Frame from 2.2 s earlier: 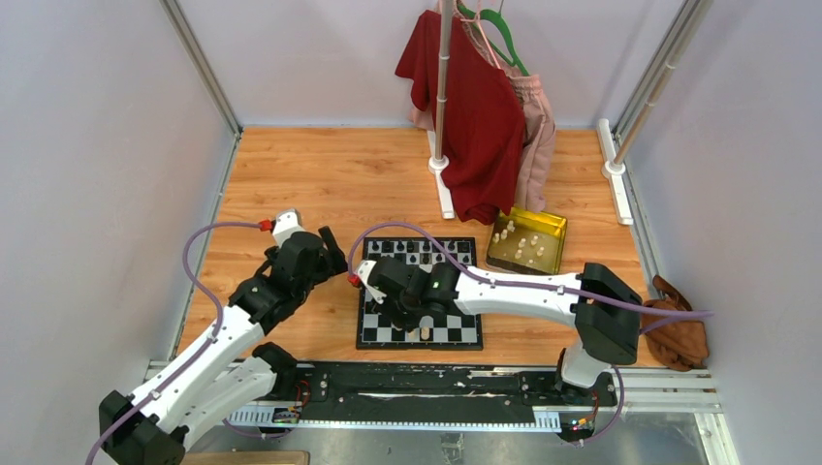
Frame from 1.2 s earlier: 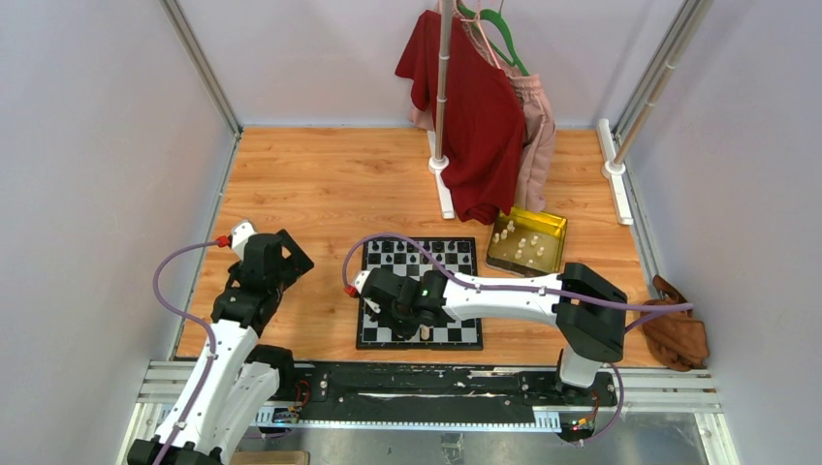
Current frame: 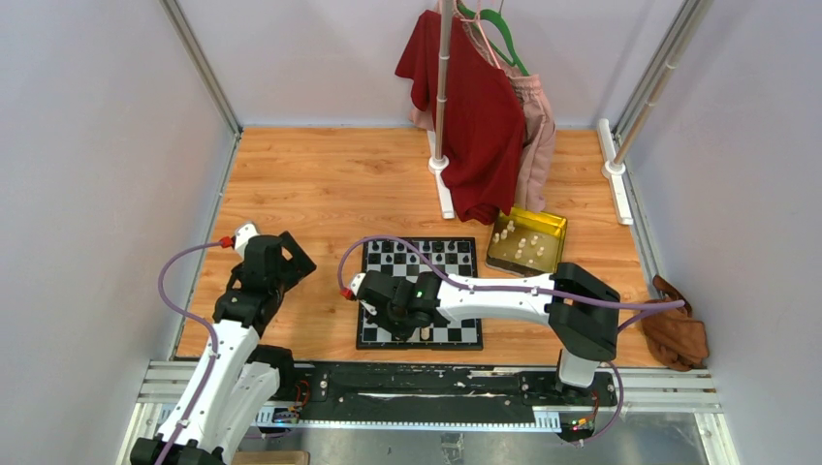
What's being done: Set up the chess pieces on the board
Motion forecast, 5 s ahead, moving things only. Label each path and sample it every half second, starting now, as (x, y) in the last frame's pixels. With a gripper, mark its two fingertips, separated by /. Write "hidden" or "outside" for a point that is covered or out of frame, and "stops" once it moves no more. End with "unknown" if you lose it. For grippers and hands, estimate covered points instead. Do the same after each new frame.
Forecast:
robot's right gripper: (396, 333)/(397, 330) (394, 330)/(399, 320) (419, 280)/(427, 271) (433, 276)/(441, 269) (437, 284)/(445, 276) (438, 285)/(443, 281) (440, 285)/(442, 283) (440, 284)/(442, 282) (433, 303)/(435, 300) (438, 316)/(440, 314) (439, 327)/(441, 325)

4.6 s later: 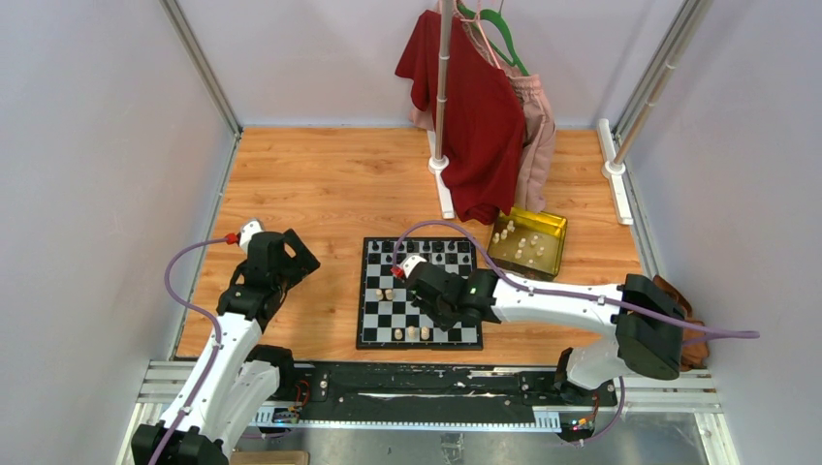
robot's right gripper: (437, 318)/(439, 316) (439, 328)/(441, 326) (438, 330)/(440, 328) (436, 333)/(442, 326) (429, 308)/(438, 298) (447, 281)/(460, 272) (445, 285)/(456, 277) (450, 288)/(454, 285) (450, 287)/(453, 285) (448, 292)/(450, 290) (446, 297)/(447, 295)

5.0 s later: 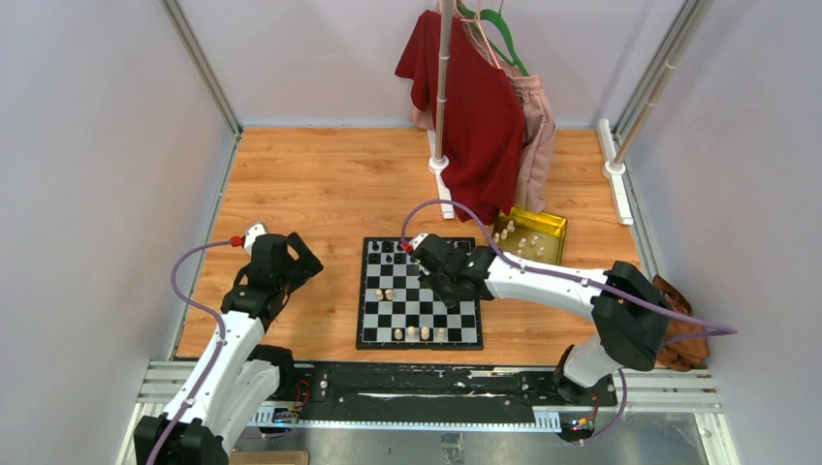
robot's left gripper: (287, 281)/(316, 260) (295, 268)/(323, 247) (309, 261)/(335, 241) (319, 261)/(344, 242) (320, 263)/(344, 245) (321, 270)/(345, 252) (321, 270)/(345, 252) (321, 272)/(345, 254) (317, 271)/(342, 256) (354, 264)/(384, 264) (374, 260)/(399, 270)
robot's right gripper: (446, 297)/(447, 295) (441, 284)/(442, 283) (431, 286)/(432, 284) (422, 286)/(423, 284) (440, 288)/(442, 287) (443, 299)/(444, 298) (422, 296)/(424, 294) (412, 296)/(418, 290) (412, 289)/(421, 280) (443, 305)/(449, 296) (447, 302)/(450, 297)

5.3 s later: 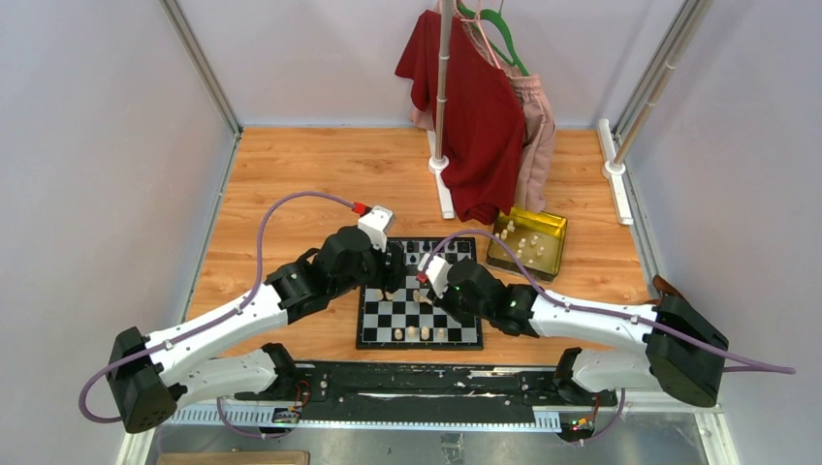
robot's left gripper: (384, 258)/(408, 270) (383, 264)/(406, 276) (384, 263)/(407, 275) (386, 265)/(408, 277) (386, 270)/(407, 282) (391, 276)/(412, 289) (393, 278)/(413, 291) (392, 276)/(413, 290) (392, 276)/(413, 289) (390, 274)/(410, 288) (385, 272)/(407, 284)
robot's right gripper: (438, 303)/(440, 298) (427, 302)/(429, 298) (424, 305)/(426, 301) (422, 300)/(423, 298) (420, 296)/(421, 295) (424, 296)/(424, 296) (429, 298)/(429, 298) (429, 303)/(433, 295) (431, 306)/(435, 298) (432, 302)/(433, 300) (442, 298)/(444, 296)

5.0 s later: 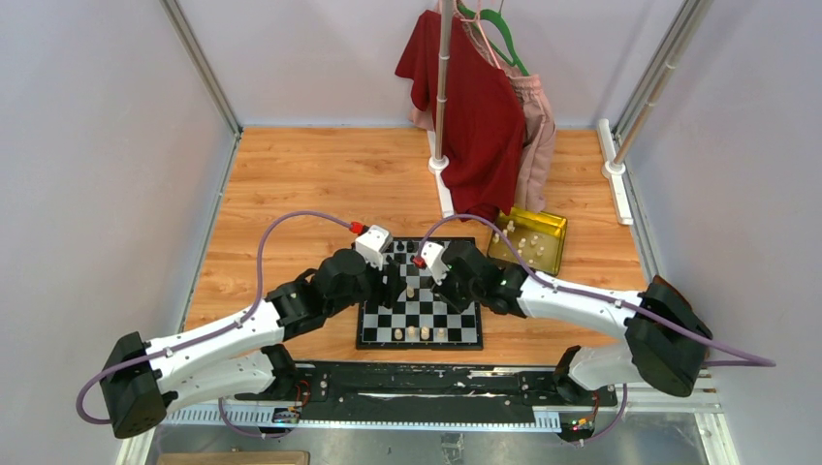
robot's left gripper: (384, 272)/(406, 283) (365, 268)/(390, 275) (353, 268)/(378, 272) stops
robot's right gripper: (443, 297)/(444, 295) (455, 289)/(457, 287) (467, 304)/(469, 302) (475, 320)/(477, 318) (471, 328)/(478, 319) (467, 311)/(476, 301) (475, 315)/(485, 308) (462, 308)/(472, 302) (461, 311)/(468, 307) (465, 316)/(468, 314) (467, 322)/(471, 320)

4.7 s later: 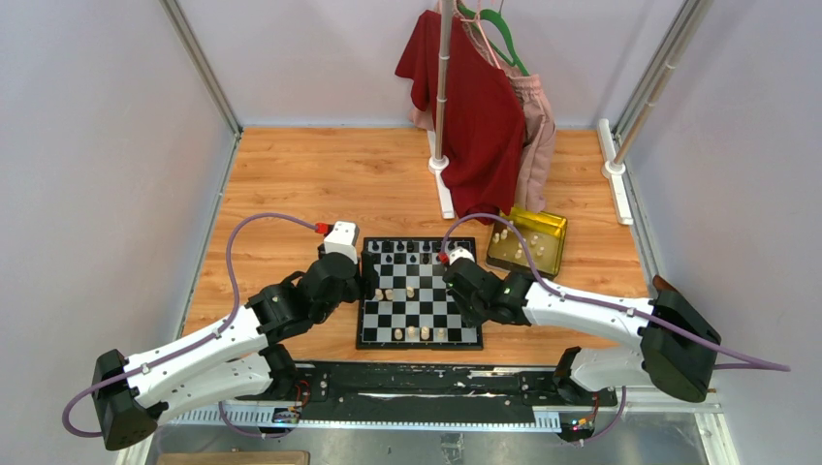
robot's left gripper: (353, 269)/(377, 273) (353, 269)/(378, 273) (353, 269)/(378, 273) (353, 269)/(378, 274) (346, 265)/(372, 268) (330, 266)/(354, 265) (331, 266)/(355, 265) (331, 266)/(355, 264) (332, 267)/(356, 266) stops
robot's right gripper: (465, 316)/(468, 314) (468, 329)/(471, 327) (470, 334)/(473, 332) (461, 332)/(475, 322) (440, 306)/(452, 294) (418, 299)/(426, 288) (408, 295)/(414, 286) (409, 289)/(409, 289) (419, 280)/(419, 280) (452, 309)/(452, 309) (466, 328)/(466, 328)

